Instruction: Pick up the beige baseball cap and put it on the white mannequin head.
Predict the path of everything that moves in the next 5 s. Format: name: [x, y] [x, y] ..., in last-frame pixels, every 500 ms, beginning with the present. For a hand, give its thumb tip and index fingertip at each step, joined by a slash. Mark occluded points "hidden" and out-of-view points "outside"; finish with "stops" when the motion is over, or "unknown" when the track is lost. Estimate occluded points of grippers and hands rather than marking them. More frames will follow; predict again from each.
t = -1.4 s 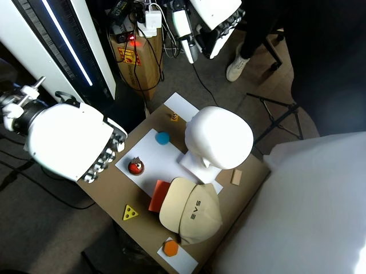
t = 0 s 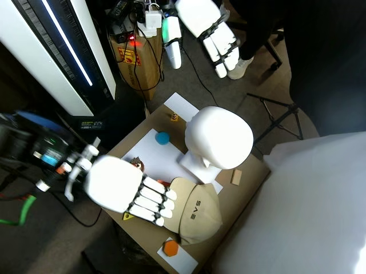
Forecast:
beige baseball cap: [192, 211] [192, 211] [192, 211] [192, 211] [192, 211] [192, 211] [185, 209] [188, 220] [217, 241] [261, 187] [267, 151]
orange square block: [166, 199] [166, 199] [166, 199] [166, 199] hidden [166, 199] [160, 195] [155, 192] stops
left robot hand: [148, 186]/[175, 196] [158, 191]/[183, 201] [168, 196]/[191, 206] [173, 199]/[195, 209] [175, 200]/[195, 208] [177, 202]/[196, 210] [178, 203]/[190, 207] [193, 215]/[203, 216] [246, 217]/[262, 214] [287, 158]/[304, 147] [269, 107]/[287, 95]
right robot hand: [177, 67]/[222, 77] [178, 71]/[222, 80] [180, 75]/[221, 84] [182, 76]/[224, 84] [180, 75]/[220, 83] [174, 74]/[214, 85] [170, 74]/[209, 87] [168, 75]/[207, 87] [166, 72]/[205, 86] [159, 66]/[197, 80] [154, 61]/[192, 77]

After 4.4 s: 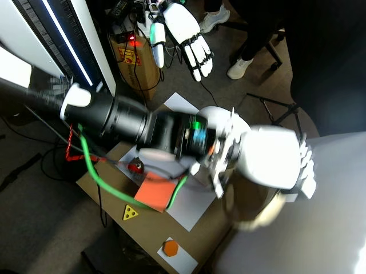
beige baseball cap: [258, 196] [271, 152] [250, 143] [237, 138] [224, 132] [216, 132] [210, 134] [208, 136] stops
left robot hand: [288, 171]/[306, 160] [280, 108]/[297, 96] [226, 99]/[243, 89] [207, 102]/[222, 95] [188, 105]/[202, 101] [177, 110]/[190, 105] [171, 116]/[185, 111] [167, 120]/[181, 117] [164, 121]/[180, 119] [164, 122]/[185, 120] [147, 124]/[164, 131]
right robot hand: [160, 67]/[198, 81] [154, 61]/[192, 77] [153, 62]/[192, 78] [157, 64]/[196, 79] [162, 66]/[201, 80] [161, 69]/[199, 82] [164, 76]/[202, 89] [166, 80]/[204, 93] [166, 77]/[205, 90] [167, 71]/[207, 84] [164, 67]/[203, 79]

